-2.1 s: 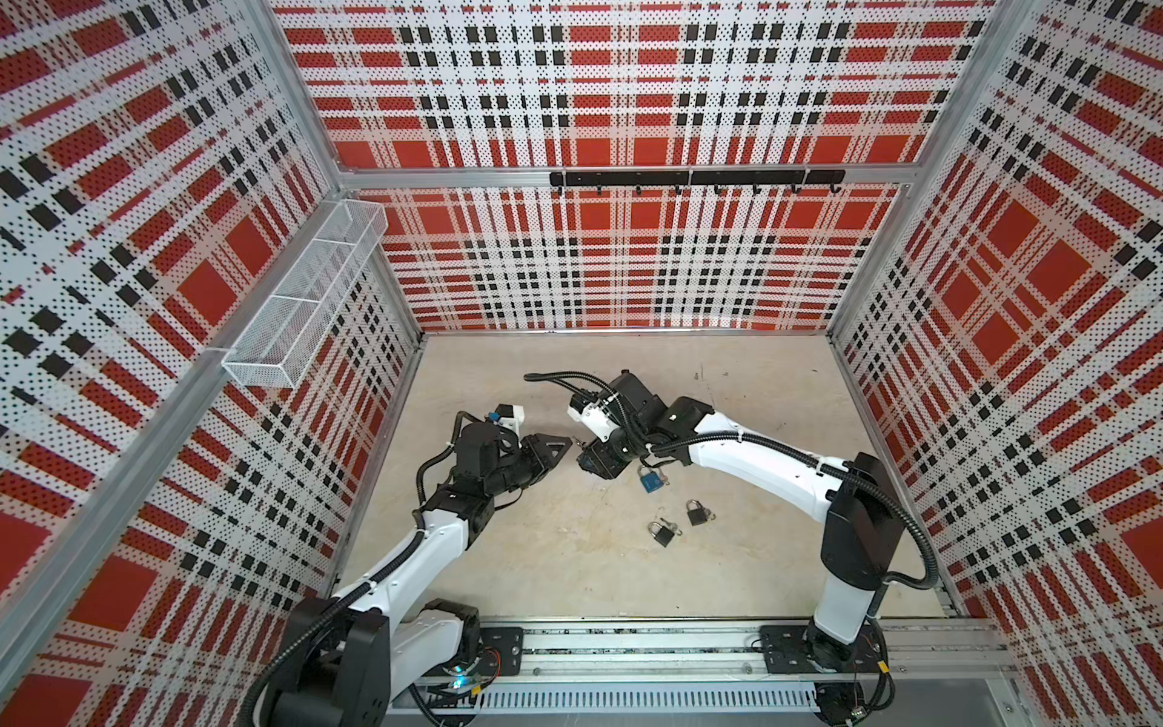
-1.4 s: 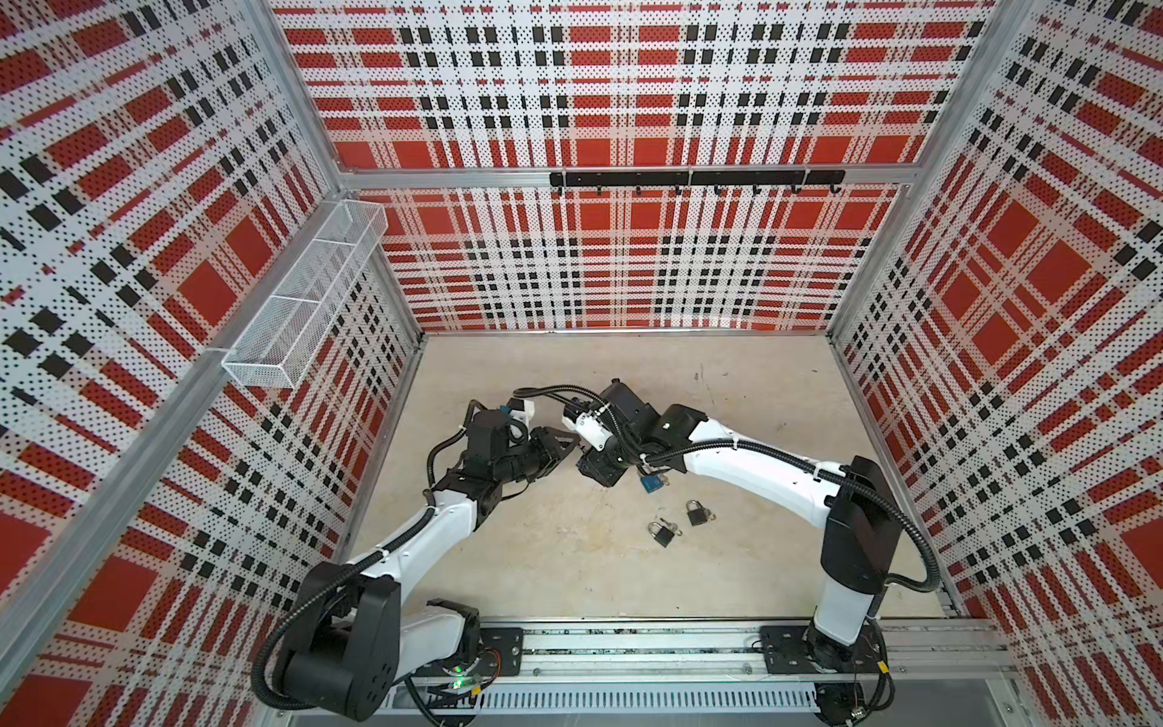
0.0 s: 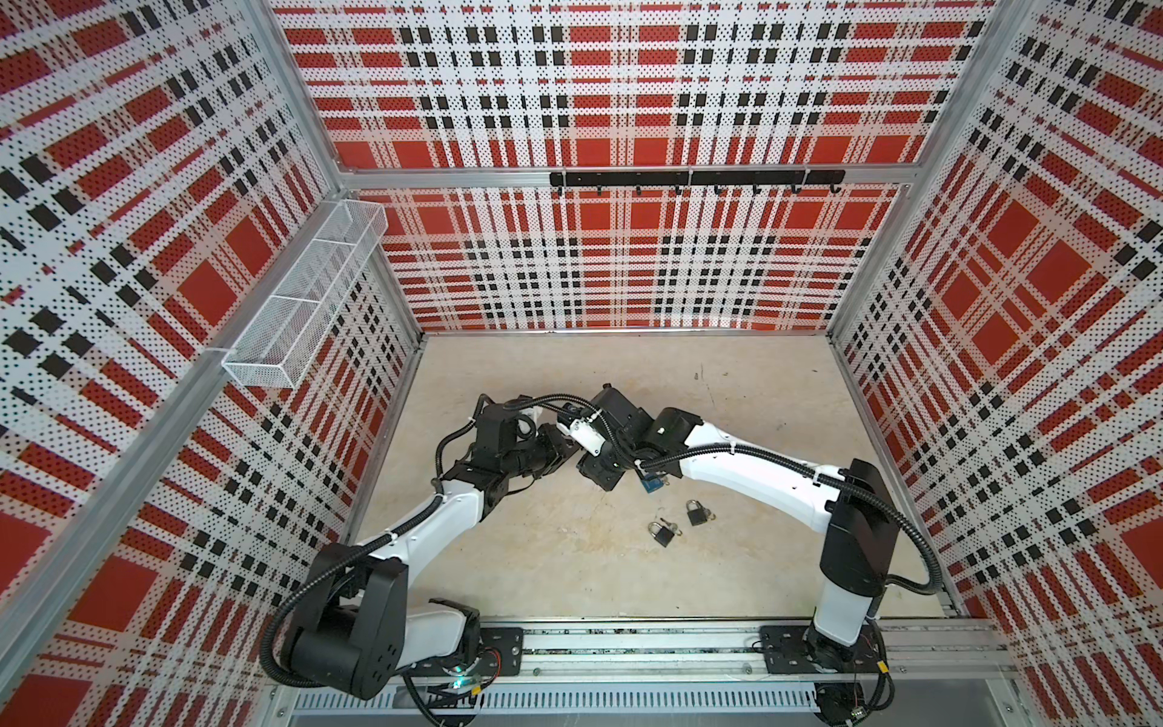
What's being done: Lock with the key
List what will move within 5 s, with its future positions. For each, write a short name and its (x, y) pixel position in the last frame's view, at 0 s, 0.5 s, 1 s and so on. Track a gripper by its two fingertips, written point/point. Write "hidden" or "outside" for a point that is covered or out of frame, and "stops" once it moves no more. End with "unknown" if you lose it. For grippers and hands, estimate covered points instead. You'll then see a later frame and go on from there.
robot's left gripper: (581, 444)/(586, 438) (585, 438)/(586, 437) (581, 435)/(583, 434) (586, 411)/(587, 409) (605, 400)/(606, 398) (607, 399)/(607, 398) (607, 397)/(608, 396) (609, 395)/(609, 393) (609, 392)/(609, 391) (608, 391)/(609, 389) (574, 389)/(579, 379)
robot's right gripper: (583, 472)/(595, 457) (584, 474)/(595, 458) (578, 471)/(594, 452) (609, 438)/(624, 424) (612, 433)/(623, 418) (614, 431)/(626, 417) (616, 429)/(623, 421) (615, 429)/(620, 424) (614, 427)/(619, 421) (613, 427)/(616, 423) (621, 444)/(624, 440)

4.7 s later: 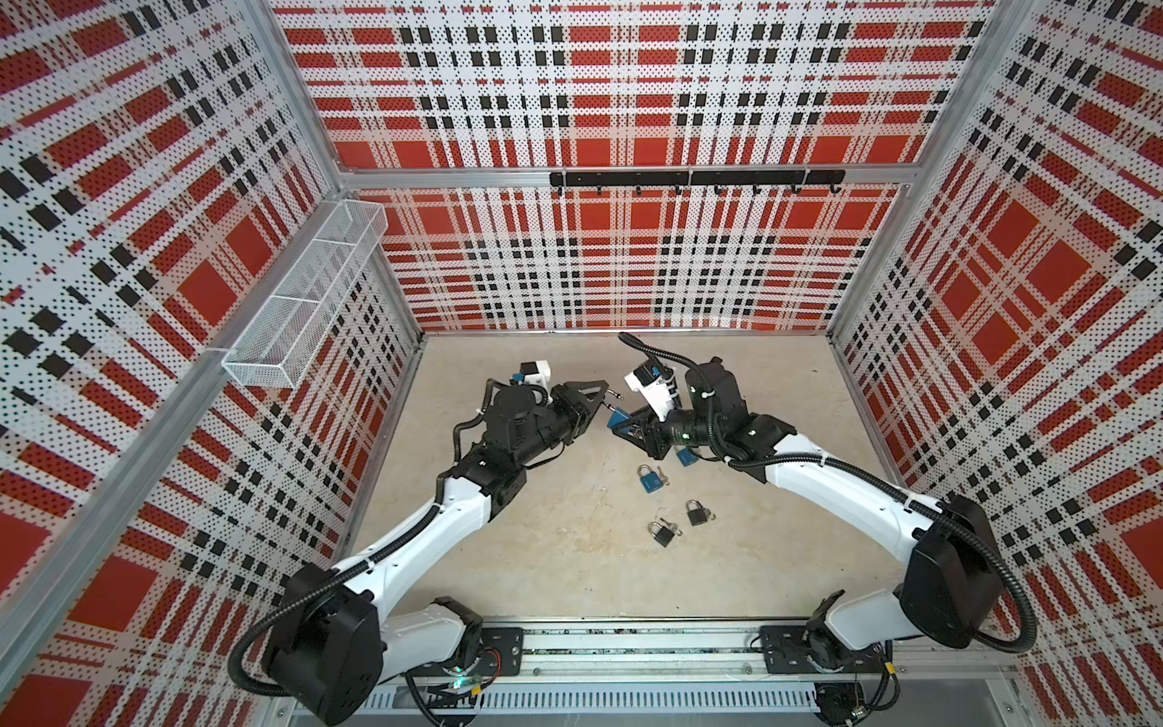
large blue padlock: (616, 414) (618, 429) (620, 443) (620, 438) (618, 434) stops
robot's left gripper: (600, 392)/(604, 383) (584, 380)/(590, 375) (600, 420)/(607, 418) (597, 422)/(601, 420) (597, 417)/(600, 415) (599, 415)/(600, 414) (601, 411)/(602, 411) stops
robot's right gripper: (615, 429)/(618, 426) (621, 458)/(624, 454) (620, 458)/(623, 454) (621, 452)/(624, 449) (619, 448)/(621, 445) (619, 444)/(621, 441) stops

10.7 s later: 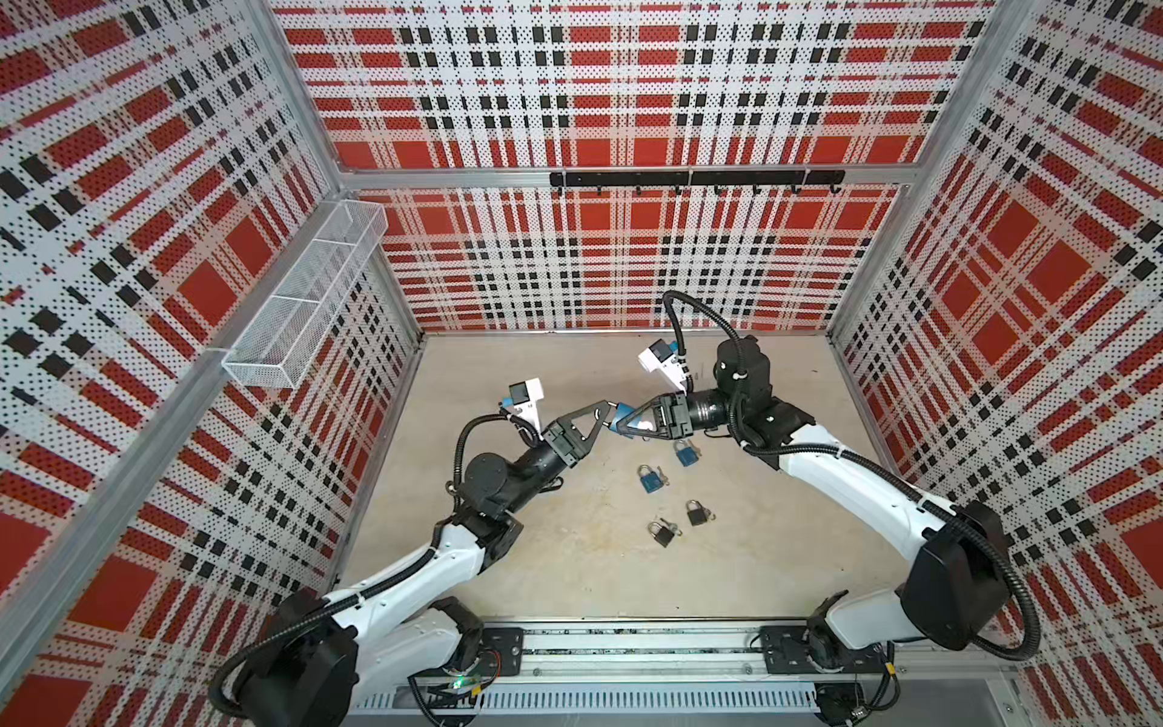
large blue padlock: (618, 416) (609, 429) (602, 434) (598, 429) (594, 423) (586, 417) (581, 414) (577, 411) (568, 406) (572, 429) (583, 472)
small silver key: (642, 425) (631, 439) (624, 446) (620, 442) (616, 438) (608, 429) (603, 425) (604, 426) (605, 427) (608, 441) (612, 465)
robot's left gripper: (613, 409)/(613, 409) (602, 409)/(602, 409) (586, 413)/(587, 413) (583, 405)/(584, 405) (579, 404)/(580, 404) (565, 397)/(565, 396) (565, 397)/(566, 397) (567, 397)/(568, 397) (562, 394)/(563, 394) (550, 398)/(551, 397) (587, 486)/(588, 485)
robot's right gripper: (615, 427)/(615, 427) (610, 430)/(610, 430) (609, 432)/(610, 431) (610, 432)/(610, 432) (610, 432)/(610, 431) (610, 432)/(610, 432) (608, 430)/(608, 430) (603, 426)/(604, 426) (604, 424)/(604, 424) (637, 441)/(637, 441) (642, 473)/(642, 473)

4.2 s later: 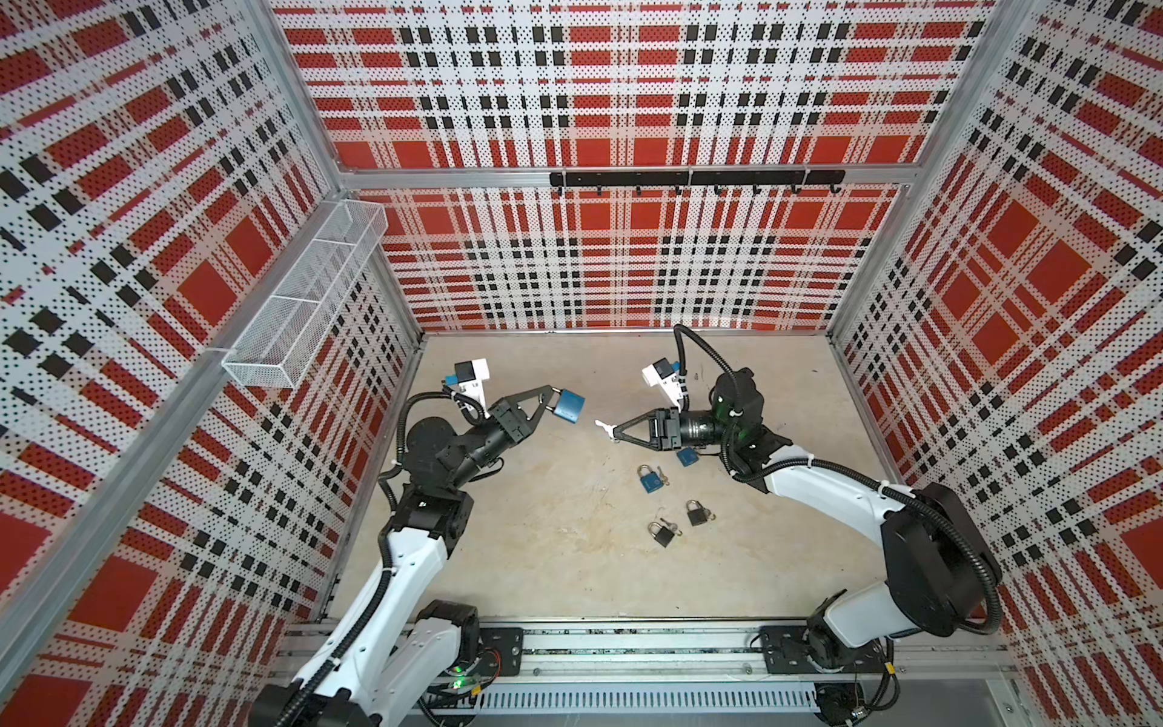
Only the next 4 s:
large blue padlock: (565, 403) (576, 446) (587, 489) (595, 514) stops
small silver key: (605, 427) (609, 451) (614, 475) (614, 492) (609, 499) stops
robot's left gripper: (550, 390)/(550, 389) (571, 445)/(573, 444) (590, 500)/(592, 500) (581, 498)/(594, 493) (561, 483)/(578, 477) (492, 458)/(530, 444) (461, 436)/(506, 433) (463, 428)/(506, 425) (468, 423)/(511, 422)
robot's right gripper: (615, 433)/(615, 433) (646, 452)/(646, 452) (633, 488)/(633, 488) (616, 498)/(616, 498) (609, 500)/(615, 500) (618, 478)/(644, 475) (755, 434)/(801, 438) (757, 431)/(799, 431) (755, 423)/(797, 421)

